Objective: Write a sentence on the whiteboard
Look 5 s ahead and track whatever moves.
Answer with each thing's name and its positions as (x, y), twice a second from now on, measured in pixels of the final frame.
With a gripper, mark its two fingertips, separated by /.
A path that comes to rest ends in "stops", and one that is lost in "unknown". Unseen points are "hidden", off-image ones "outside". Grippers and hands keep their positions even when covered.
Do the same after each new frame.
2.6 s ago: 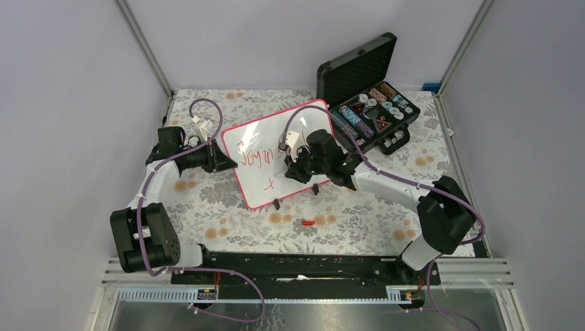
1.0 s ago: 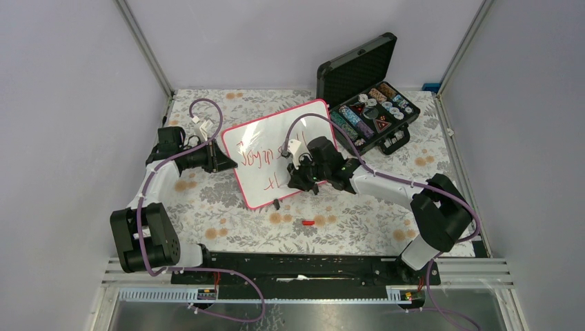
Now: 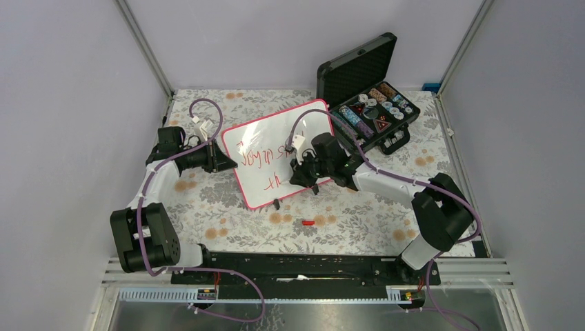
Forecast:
white marker pen: (290, 181) (291, 179) (291, 175) (293, 172) (294, 174) (294, 176) (293, 174) (292, 171) (291, 170) (293, 169) (296, 168)
robot's right gripper: (291, 180)/(292, 179) (292, 178)/(293, 177) (292, 173)/(292, 172) (295, 170)/(295, 169) (295, 171)/(296, 170) (296, 180)/(297, 179) (295, 175)/(296, 175) (293, 170)/(294, 169) (293, 168)/(293, 168) (294, 167)/(295, 166) (298, 167)/(299, 166)

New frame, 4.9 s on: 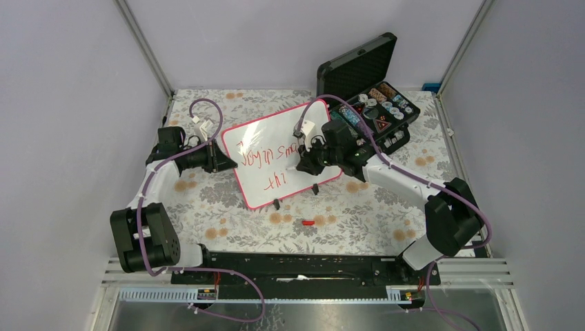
white marker pen: (296, 168) (296, 169) (296, 175) (297, 182) (296, 174) (298, 170) (301, 172) (303, 173) (304, 174) (304, 173) (302, 168)
robot's right gripper: (298, 167)/(298, 166) (298, 169)/(298, 168) (297, 173)/(297, 172) (298, 181)/(298, 180) (296, 171)/(297, 170) (299, 168)/(300, 167) (300, 178)/(301, 177) (303, 175)/(303, 174) (306, 172)/(306, 172) (306, 172)/(306, 171) (304, 167)/(305, 166)

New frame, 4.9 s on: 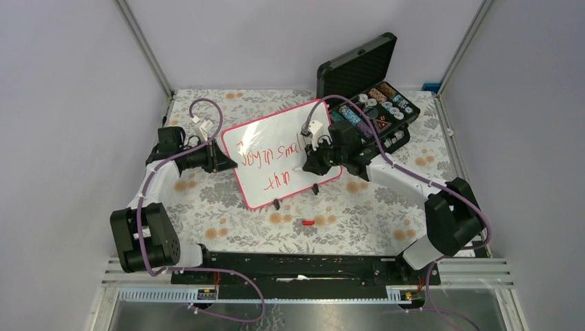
white marker pen: (303, 168) (301, 169) (300, 170) (301, 173) (301, 170) (302, 169) (302, 174) (302, 182) (302, 176) (309, 171) (310, 171)
robot's right gripper: (304, 167)/(305, 166) (303, 167)/(303, 166) (301, 169)/(302, 168) (302, 172)/(303, 171) (304, 171)/(304, 170) (303, 166)/(304, 166) (305, 172)/(305, 171) (303, 183)/(303, 182) (301, 176)/(302, 176) (311, 169)/(311, 169) (312, 169)/(312, 169)

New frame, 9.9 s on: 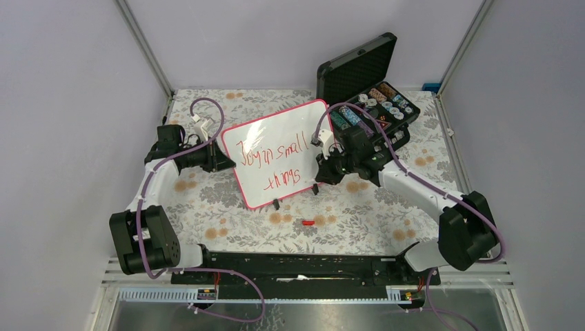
white marker pen: (315, 179) (314, 179) (313, 179) (313, 177) (314, 174) (313, 173) (319, 170) (341, 164) (355, 162) stops
robot's left gripper: (234, 163)/(235, 163) (234, 163)/(235, 163) (234, 163)/(235, 163) (234, 163)/(235, 163) (234, 163)/(235, 163) (232, 162)/(236, 163) (210, 141)/(226, 148) (273, 164)/(280, 181) (306, 214)/(307, 232) (307, 217)/(308, 228) (308, 222)/(308, 223)
robot's right gripper: (317, 178)/(317, 177) (315, 178)/(316, 177) (314, 178)/(314, 178) (314, 177)/(314, 176) (315, 172)/(316, 171) (315, 173)/(316, 172) (315, 172)/(315, 171) (345, 161)/(346, 161) (357, 162)/(358, 162) stops

